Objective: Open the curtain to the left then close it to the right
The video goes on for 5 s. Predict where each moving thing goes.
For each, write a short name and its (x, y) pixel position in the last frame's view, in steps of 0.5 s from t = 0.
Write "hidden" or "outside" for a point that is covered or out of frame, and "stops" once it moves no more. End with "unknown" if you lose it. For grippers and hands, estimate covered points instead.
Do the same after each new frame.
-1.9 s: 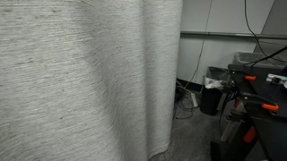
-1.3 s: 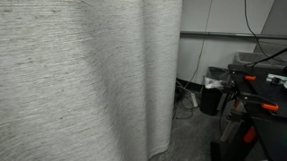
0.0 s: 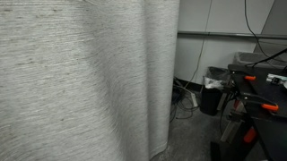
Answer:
light grey curtain: (87, 78) (87, 78) (87, 78) (85, 79) (84, 80) (81, 80) (81, 80) (87, 81) (85, 82) (72, 82) (63, 83)

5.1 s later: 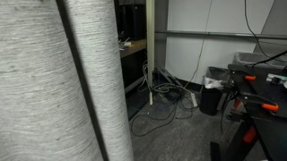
light grey curtain: (61, 83) (63, 83) (62, 83) (60, 84) (58, 85) (56, 85) (54, 86) (53, 86) (62, 84) (80, 82) (94, 80)

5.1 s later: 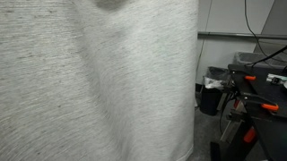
light grey curtain: (98, 80) (103, 80) (108, 80) (104, 79) (103, 79) (109, 79) (114, 79) (114, 79) (103, 79) (90, 80) (78, 80)

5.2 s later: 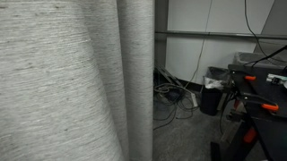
light grey curtain: (77, 80) (76, 80) (79, 80) (81, 80) (83, 80) (82, 80) (80, 80) (79, 80) (79, 80) (80, 80) (82, 80)

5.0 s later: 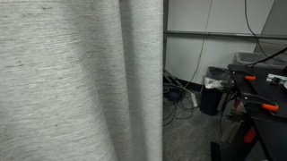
light grey curtain: (82, 80) (81, 80) (82, 80) (87, 79) (97, 77) (108, 79) (109, 78) (110, 76) (111, 77) (114, 77) (114, 77)

